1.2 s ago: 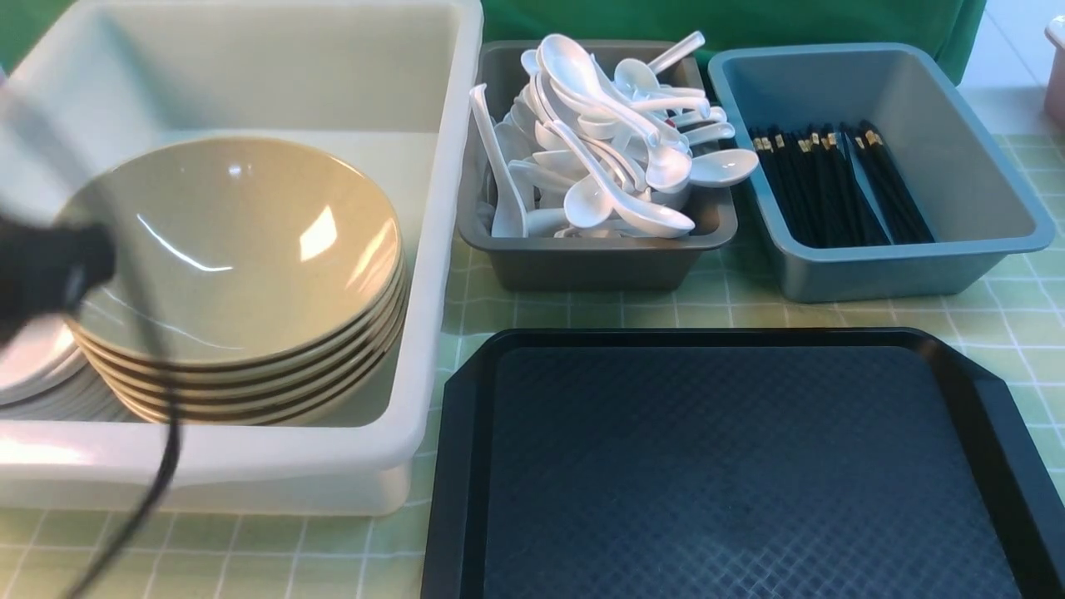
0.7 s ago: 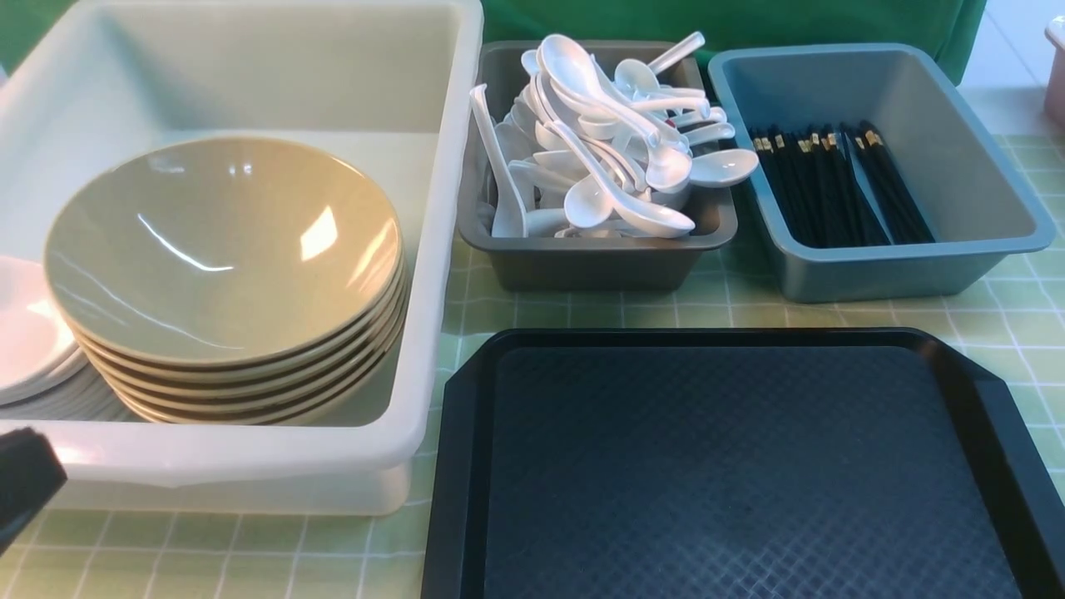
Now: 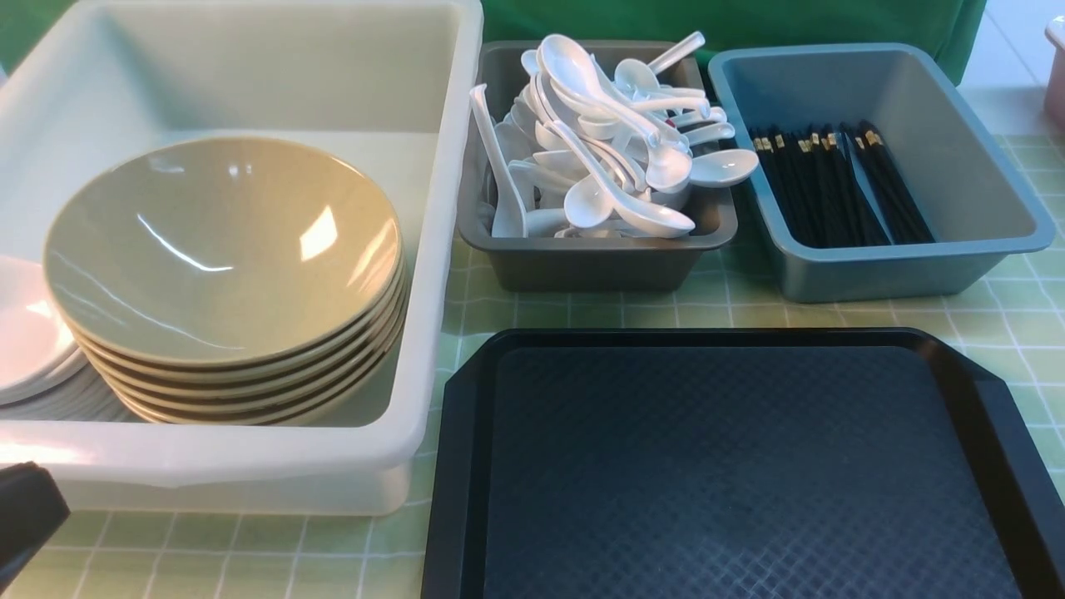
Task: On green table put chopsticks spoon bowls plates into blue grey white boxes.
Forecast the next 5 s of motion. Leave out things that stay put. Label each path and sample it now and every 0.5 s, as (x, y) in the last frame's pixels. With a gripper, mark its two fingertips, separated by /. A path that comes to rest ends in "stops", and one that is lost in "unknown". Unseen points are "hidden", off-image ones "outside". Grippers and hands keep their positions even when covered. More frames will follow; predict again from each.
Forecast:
robot's left gripper: (36, 490)/(36, 490) (92, 511)/(92, 511) (119, 545)/(119, 545) stops

